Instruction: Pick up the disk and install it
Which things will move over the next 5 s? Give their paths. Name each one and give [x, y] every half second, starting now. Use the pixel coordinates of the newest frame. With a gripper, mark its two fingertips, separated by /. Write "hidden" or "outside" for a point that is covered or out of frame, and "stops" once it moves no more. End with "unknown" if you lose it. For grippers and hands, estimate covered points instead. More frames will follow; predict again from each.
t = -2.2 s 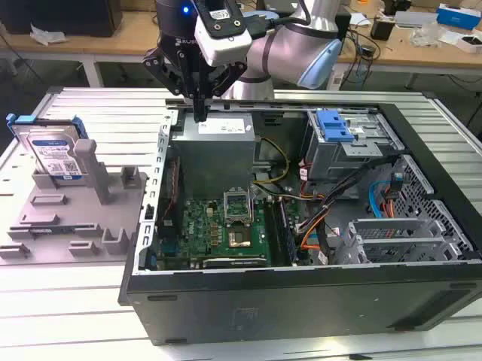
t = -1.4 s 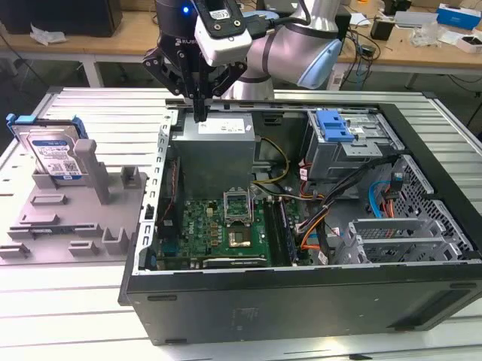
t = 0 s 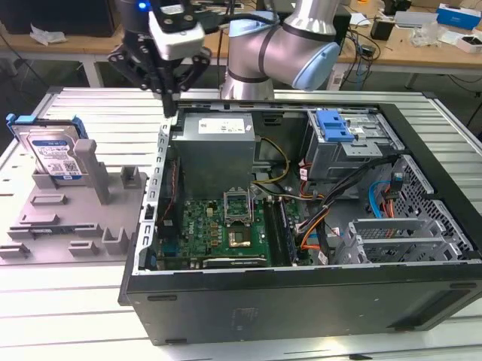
gripper: [168, 117]/[167, 117] [145, 115]/[145, 115] [127, 112]/[127, 112] [108, 110]/[108, 110] [91, 107]/[90, 107] [72, 103]/[71, 103] [61, 101]/[61, 101] stops

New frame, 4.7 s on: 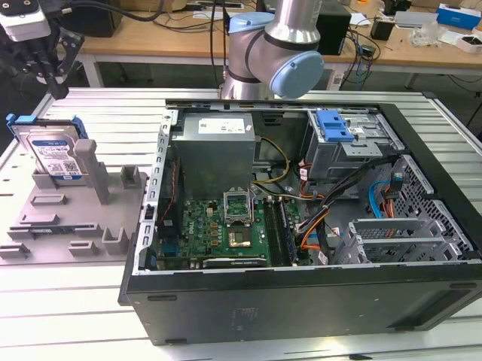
gripper: [58, 101]/[58, 101] [57, 101]/[57, 101] [55, 100]/[54, 100] [52, 101]/[52, 101] [56, 100]/[47, 102] [63, 97]/[37, 104] [64, 97]/[39, 105] [64, 96]/[40, 106] [62, 97]/[40, 108] [65, 98]/[45, 110] [66, 98]/[47, 111]

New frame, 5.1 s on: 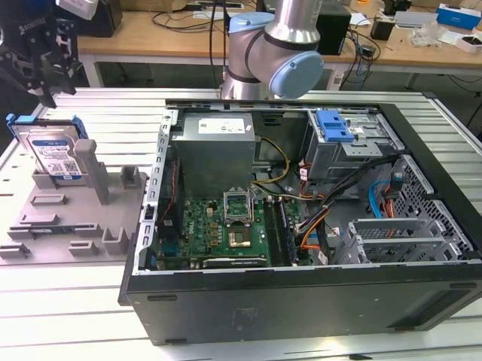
gripper: [65, 98]/[48, 111] [64, 99]/[49, 113] [63, 100]/[51, 114] [63, 99]/[53, 113] [64, 98]/[53, 112] [63, 95]/[53, 108] [49, 97]/[38, 110] [44, 99]/[34, 112] [38, 102]/[27, 115] [34, 106]/[23, 120] [33, 107]/[22, 121]

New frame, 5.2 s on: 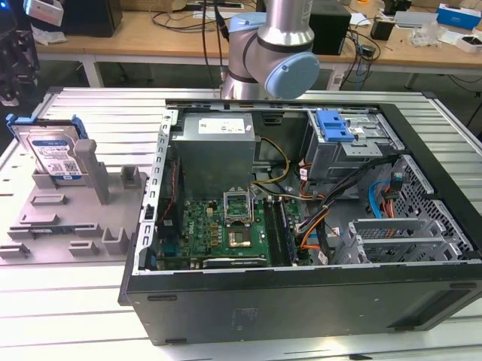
gripper: [32, 108]/[21, 122] [32, 110]/[22, 124] [31, 113]/[21, 127] [31, 114]/[21, 128] [30, 116]/[22, 130] [31, 119]/[22, 133] [32, 121]/[23, 135] [33, 123]/[24, 137] [32, 125]/[24, 139] [33, 127]/[25, 141] [34, 129]/[26, 143]

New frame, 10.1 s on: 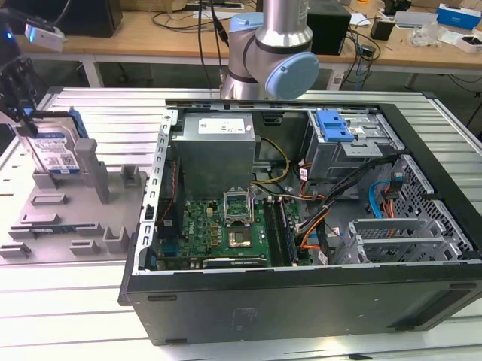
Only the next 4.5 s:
hard drive in blue caddy: [53, 146] [49, 135] [45, 120] [40, 103] [36, 83] [31, 61] [35, 56] [42, 56] [49, 56] [54, 56]
gripper: [32, 130]/[27, 140] [26, 118]/[20, 128] [19, 102]/[12, 112] [13, 87]/[6, 96] [6, 68]/outside outside outside outside [11, 29]/[3, 38] [29, 31]/[21, 40]

